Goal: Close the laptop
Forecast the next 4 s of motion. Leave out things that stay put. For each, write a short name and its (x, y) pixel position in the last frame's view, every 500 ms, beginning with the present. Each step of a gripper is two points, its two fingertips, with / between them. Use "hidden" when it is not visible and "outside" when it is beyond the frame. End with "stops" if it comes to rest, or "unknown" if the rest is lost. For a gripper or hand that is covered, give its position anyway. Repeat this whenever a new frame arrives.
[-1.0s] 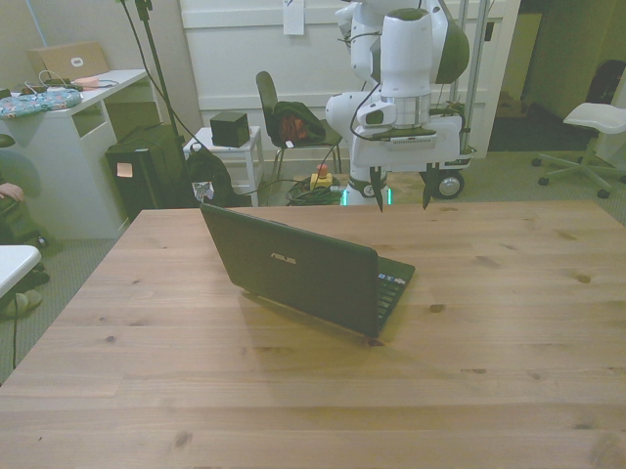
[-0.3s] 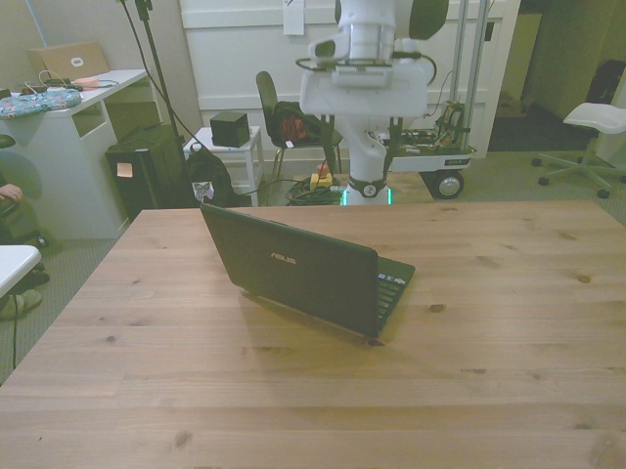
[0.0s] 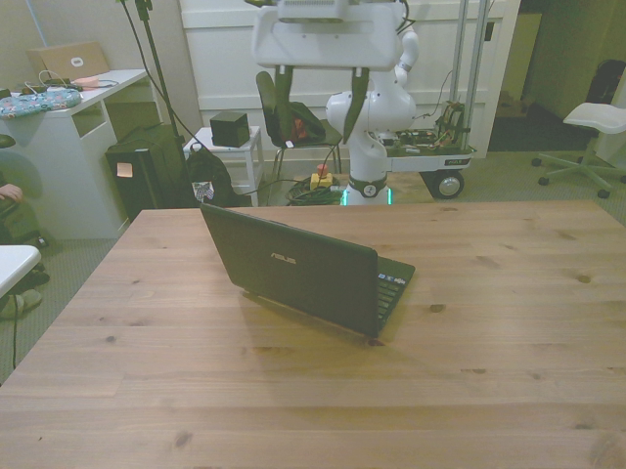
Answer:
black ASUS laptop: (307, 271) (307, 271) (307, 271) (307, 271) (307, 271) (307, 271) (312, 263) (319, 263) (325, 274)
robot gripper: (286, 143)/(344, 144) (233, 179)/(287, 183) (222, 229)/(272, 235) (216, 269)/(259, 277) (231, 273)/(257, 277) (245, 275)/(251, 276) (296, 251)/(302, 251) (337, 242)/(341, 242) (367, 255)/(370, 256)

